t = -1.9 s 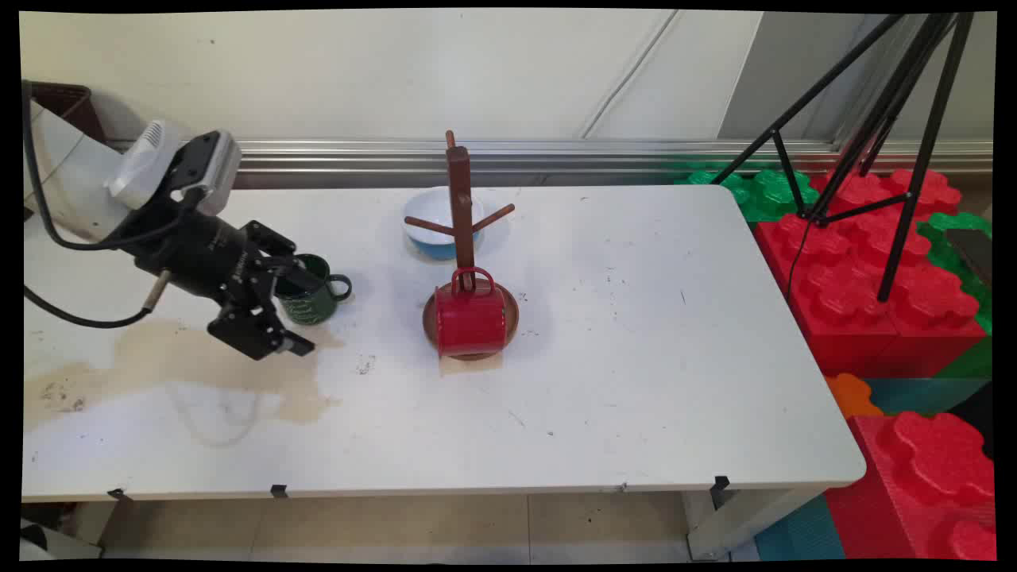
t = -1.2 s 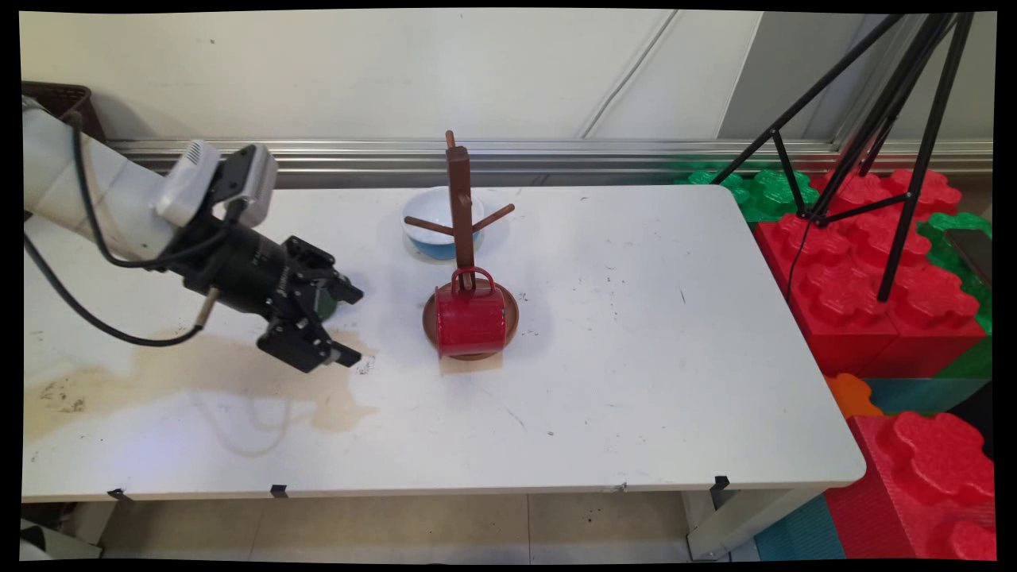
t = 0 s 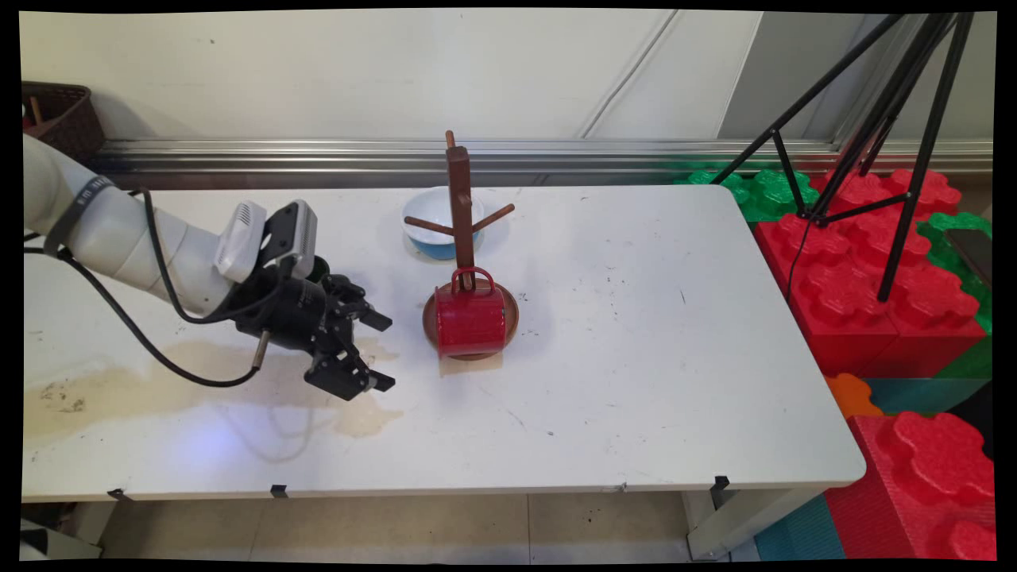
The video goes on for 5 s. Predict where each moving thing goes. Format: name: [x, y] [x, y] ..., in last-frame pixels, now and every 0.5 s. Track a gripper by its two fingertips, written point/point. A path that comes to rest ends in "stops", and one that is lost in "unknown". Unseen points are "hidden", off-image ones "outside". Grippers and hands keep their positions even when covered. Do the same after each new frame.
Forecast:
black robot gripper: [389, 324]/[392, 383] [401, 327]/[406, 384] [409, 327]/[416, 386] [416, 327]/[422, 386] [424, 326]/[433, 384] [431, 325]/[442, 380] [437, 323]/[450, 376] [444, 323]/[456, 375] [449, 323]/[460, 374] [452, 323]/[465, 370] [460, 337]/[466, 356]

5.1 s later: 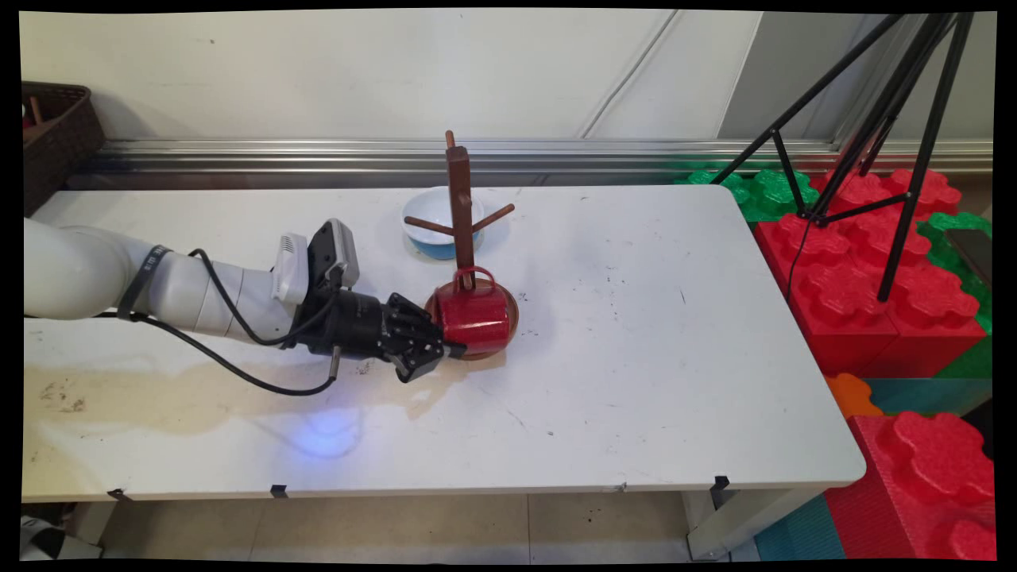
red mug: [474, 315] [472, 315] [472, 315] [472, 315] [470, 316] [467, 317] [457, 321] [443, 326] [418, 331] [392, 335] [366, 340]
black robot gripper: [462, 342]/[466, 351] [460, 340]/[462, 350] [458, 341]/[460, 351] [457, 343]/[458, 352] [453, 345]/[454, 355] [448, 348]/[449, 358] [437, 352]/[436, 361] [421, 354]/[419, 364] [394, 357]/[391, 366] [366, 359]/[362, 367] [339, 361]/[334, 369]

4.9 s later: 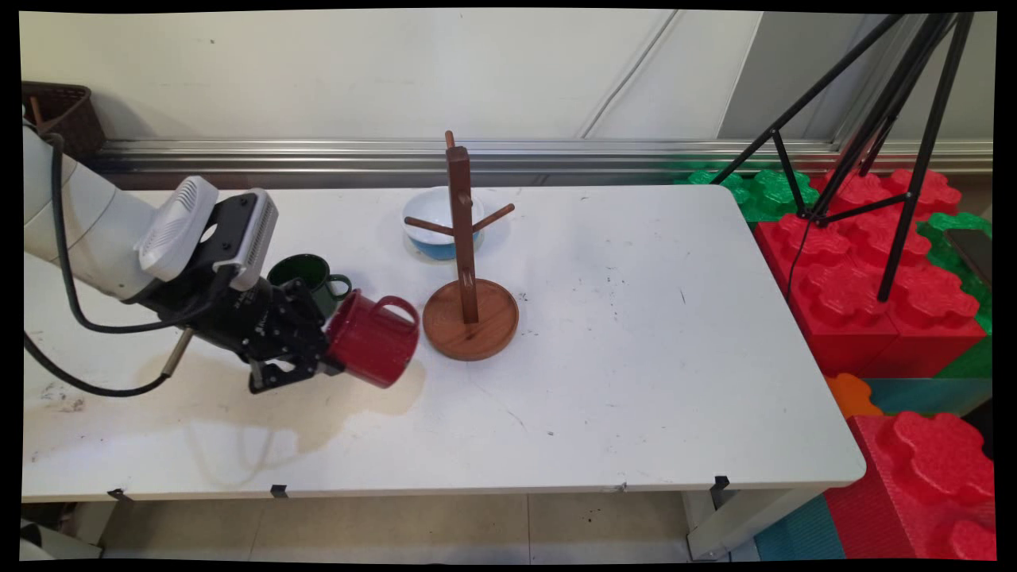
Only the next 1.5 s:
red mug: [373, 338] [346, 343] [318, 347] [292, 351]
black robot gripper: [346, 361]/[342, 369] [319, 363]/[314, 371] [292, 365]/[286, 373] [267, 367]/[261, 375]

